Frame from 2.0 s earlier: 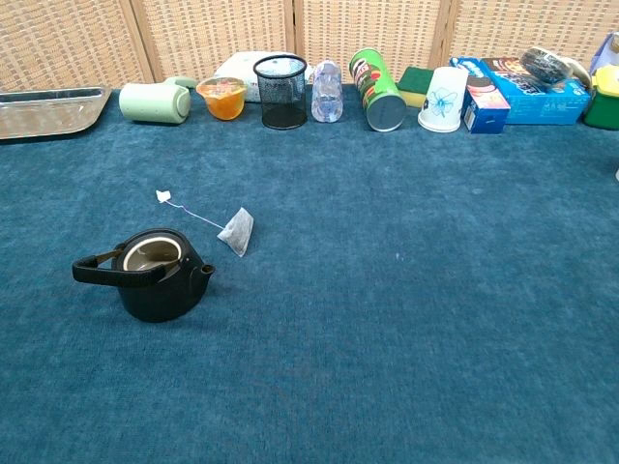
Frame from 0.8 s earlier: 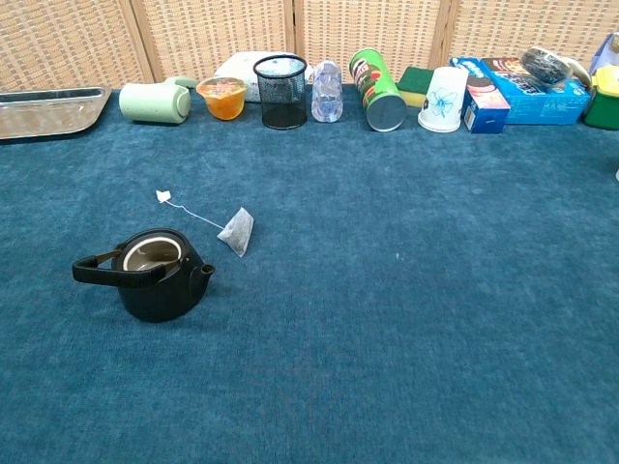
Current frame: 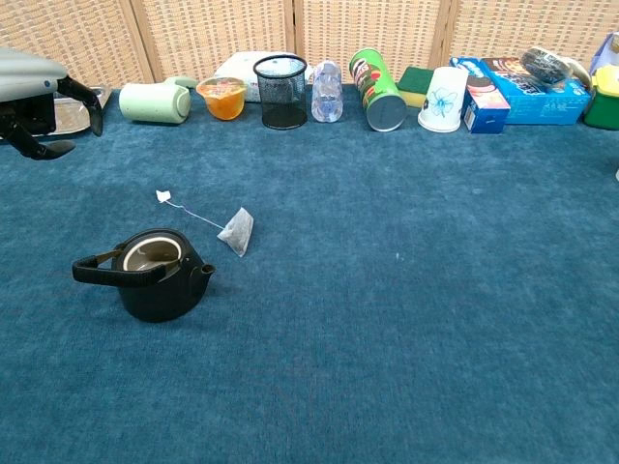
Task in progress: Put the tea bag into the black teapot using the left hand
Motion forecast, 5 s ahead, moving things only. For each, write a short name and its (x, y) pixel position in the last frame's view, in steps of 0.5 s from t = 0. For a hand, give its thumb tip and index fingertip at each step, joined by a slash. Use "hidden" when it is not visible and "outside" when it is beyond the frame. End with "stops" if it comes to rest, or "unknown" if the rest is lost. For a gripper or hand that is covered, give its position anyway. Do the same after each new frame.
left robot hand: (73, 145)/(99, 134) (99, 158)/(103, 151) (123, 170)/(126, 164) (142, 183)/(145, 179) (153, 192)/(158, 188) (159, 197)/(161, 192) (158, 196)/(161, 192) (160, 196)/(162, 192) (158, 197)/(161, 192) (161, 199)/(165, 193) (168, 198)/(173, 191)

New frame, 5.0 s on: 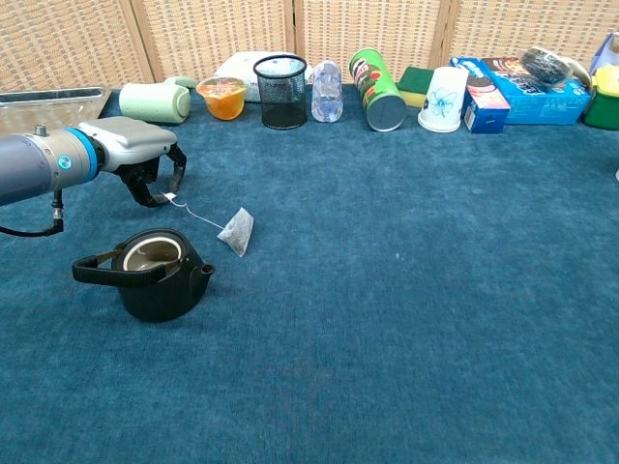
white tea bag: (237, 231) (237, 231) (237, 231) (237, 231) (243, 231) (237, 216) (235, 204) (192, 160) (196, 240) (179, 210) (192, 236)
left robot hand: (168, 198)/(173, 191) (169, 197)/(172, 192) (171, 198)/(171, 192) (172, 184)/(171, 179) (179, 149)/(176, 144) (189, 107)/(183, 101) (185, 70)/(180, 62) (177, 55)/(171, 45) (131, 84)/(126, 74) (106, 95)/(101, 85) (94, 115)/(88, 104)

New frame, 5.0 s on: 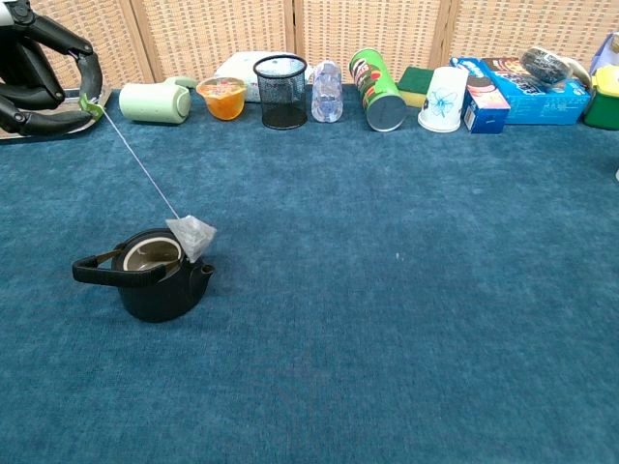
white tea bag: (192, 236) (152, 240) (149, 244) (154, 256) stops
left robot hand: (94, 115)/(88, 104) (85, 117)/(79, 107) (94, 126)/(89, 117) (113, 143)/(110, 133) (101, 145)/(97, 135) (87, 141)/(83, 132) (87, 150)/(82, 142) (109, 172)/(111, 155) (105, 186)/(139, 121) (91, 167)/(161, 150) (84, 188)/(156, 205)

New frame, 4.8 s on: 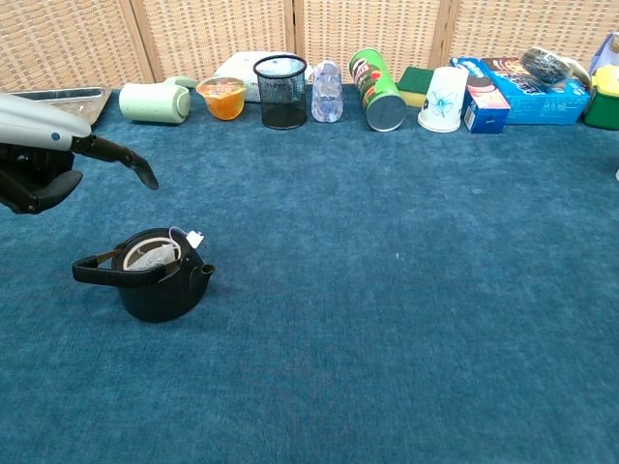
left robot hand: (81, 173)/(157, 188) (89, 210)/(154, 231) (92, 234)/(150, 260) (92, 222)/(151, 248) (90, 217)/(152, 243) (92, 240)/(150, 266) (111, 232)/(165, 257) (104, 219)/(161, 244) (88, 219)/(145, 242) (95, 239)/(151, 261) (84, 221)/(146, 244)

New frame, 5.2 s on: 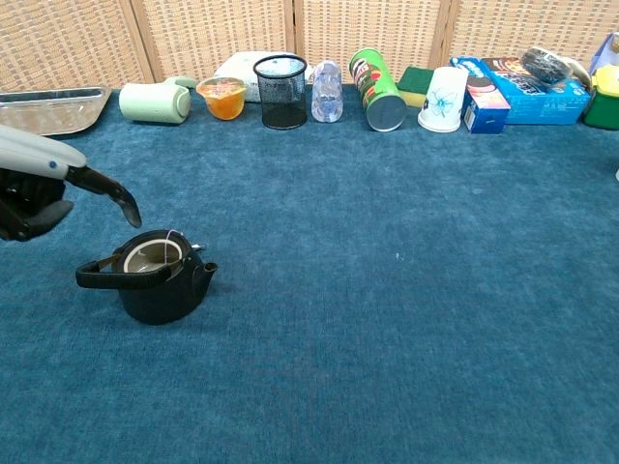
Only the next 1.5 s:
left robot hand: (73, 204)/(138, 226) (23, 153)/(101, 163) outside outside

